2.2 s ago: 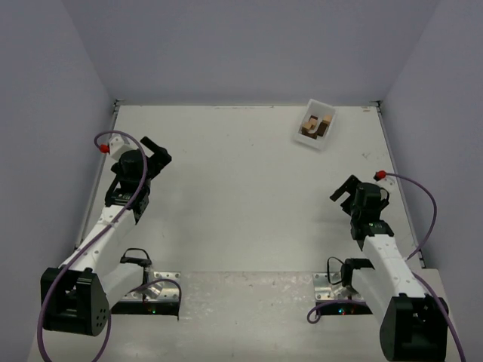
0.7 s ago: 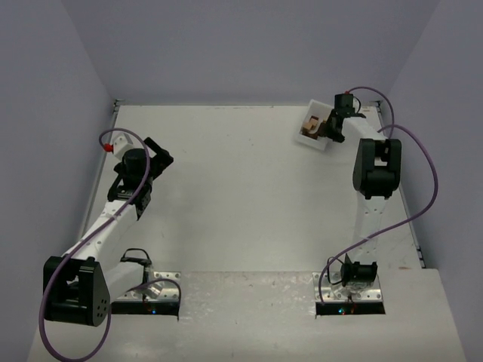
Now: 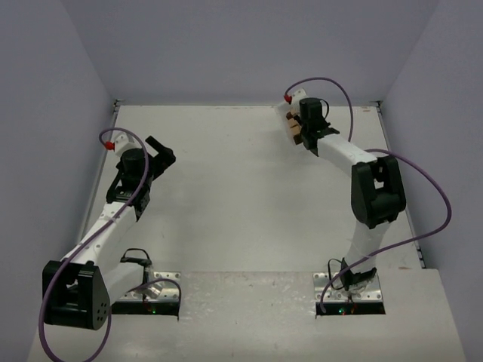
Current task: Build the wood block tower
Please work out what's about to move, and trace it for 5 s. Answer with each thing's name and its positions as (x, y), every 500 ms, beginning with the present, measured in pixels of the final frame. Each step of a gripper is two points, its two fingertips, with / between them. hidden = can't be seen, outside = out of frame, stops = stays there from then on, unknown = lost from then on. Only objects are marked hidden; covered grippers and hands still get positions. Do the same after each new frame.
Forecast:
white plastic bin: (296, 124) (290, 133) (271, 144) (267, 145) (271, 138) (303, 121) (328, 129) (325, 143) stops
dark brown arch block: (299, 139) hidden hidden (247, 193) (240, 204) stops
dark brown triangular block: (290, 116) hidden hidden (253, 151) hidden (251, 167) stops
plain light wood cube: (296, 130) hidden hidden (230, 181) (229, 181) (229, 181) (229, 181) (229, 181) (229, 181) (229, 181) hidden
light wood cube with circle: (293, 123) hidden hidden (244, 178) (241, 183) (241, 183) (241, 183) (241, 183) (241, 183) (241, 183) hidden
robot's left gripper: (151, 164)/(171, 151) (162, 162)/(182, 151) (160, 164)/(180, 152) (175, 183)/(194, 170) (183, 180)/(203, 170) (167, 161)/(190, 150) (156, 159)/(179, 147) (159, 164)/(182, 152) (164, 162)/(186, 152) stops
robot's right gripper: (319, 122)/(321, 121) (301, 124)/(301, 122) (277, 135)/(276, 134) (272, 136)/(271, 135) (273, 133)/(272, 131) (337, 102)/(339, 101) (332, 153)/(334, 153) (325, 148)/(348, 152) (257, 176)/(277, 162) (244, 221)/(260, 204) (240, 210)/(245, 206)

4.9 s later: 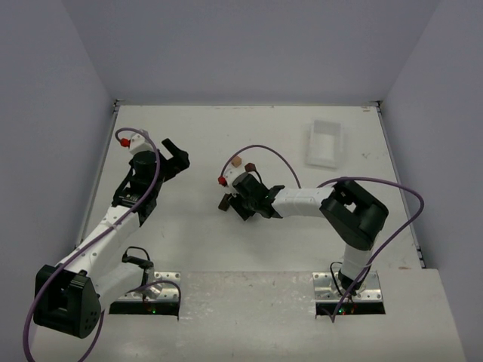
dark brown arch block: (240, 204) (235, 194) (231, 184) (227, 176) (225, 173) (225, 172) (229, 167) (235, 140) hidden (270, 197) (271, 203)
robot's left gripper: (164, 164)/(187, 154) (168, 165)/(190, 156) (208, 166)/(222, 176) (221, 170)/(230, 183) (225, 170)/(230, 181) (229, 175)/(231, 180) (229, 164)/(232, 167) (265, 156)/(270, 159) (271, 176)/(275, 181) (271, 196)/(274, 201) (273, 201)/(275, 206)
robot's right gripper: (239, 212)/(246, 205) (240, 210)/(245, 207) (232, 192)/(234, 190) (230, 182)/(230, 179) (230, 184)/(229, 181) (230, 184)/(229, 181) (236, 190)/(239, 180) (302, 177)/(326, 184) (317, 186)/(341, 195) stops

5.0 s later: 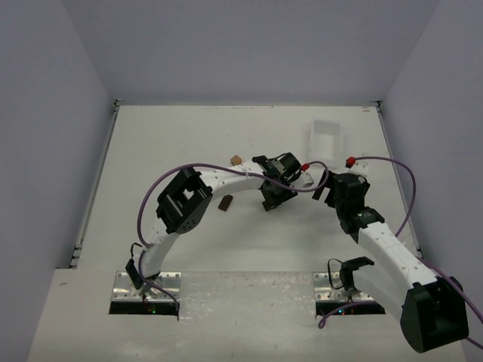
dark brown arch block: (271, 204) (264, 206) (256, 216) (259, 223) stops
robot's left gripper: (273, 201)/(275, 206) (266, 201)/(268, 206) (257, 216)/(260, 221) (258, 209)/(268, 229) (252, 179)/(271, 198) (202, 191)/(227, 197) (211, 192)/(234, 198) (219, 177)/(240, 181) (219, 178)/(234, 180) (221, 179)/(233, 181) (224, 178)/(234, 180)

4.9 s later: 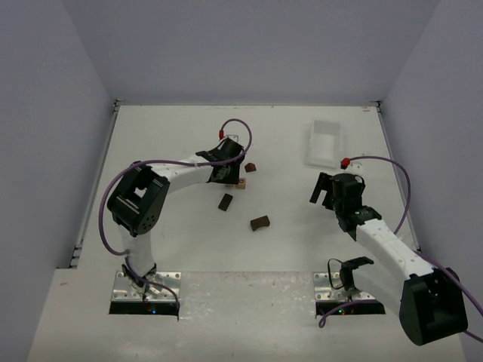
robot's left gripper: (224, 179)/(233, 180) (226, 179)/(233, 180) (227, 178)/(232, 179) (238, 179)/(244, 180) (249, 185)/(254, 188) (273, 203)/(277, 208) (272, 209)/(275, 214) (263, 213)/(267, 217) (257, 220)/(261, 224) stops

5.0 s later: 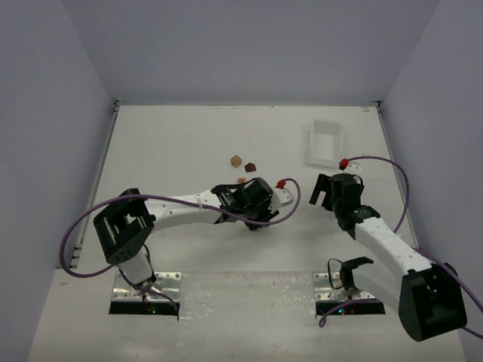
robot's left gripper: (260, 218)/(263, 223) (259, 217)/(262, 222) (259, 215)/(262, 221) (260, 215)/(263, 224) (258, 208)/(266, 230) (248, 166)/(271, 185) (176, 154)/(199, 144) (162, 167)/(183, 153) (163, 165)/(184, 151) stops
robot's right gripper: (315, 193)/(338, 202) (314, 193)/(338, 201) (314, 193)/(338, 201) (314, 193)/(338, 201) (314, 193)/(338, 201) (309, 193)/(333, 199) (260, 181)/(284, 178) (227, 179)/(251, 174) (233, 179)/(248, 178) (235, 181)/(244, 181) (238, 180)/(243, 180)

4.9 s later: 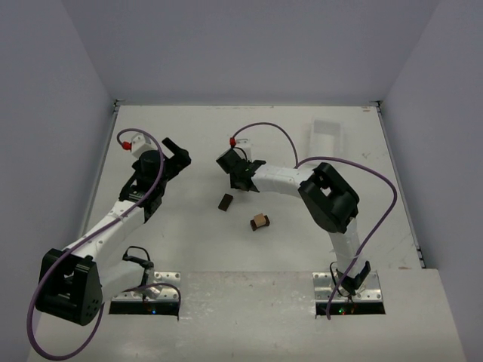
robot's right gripper: (238, 180)/(243, 180) (247, 170)/(252, 168) (265, 207)/(270, 204) (259, 215)/(264, 211) (255, 215)/(260, 211) stops

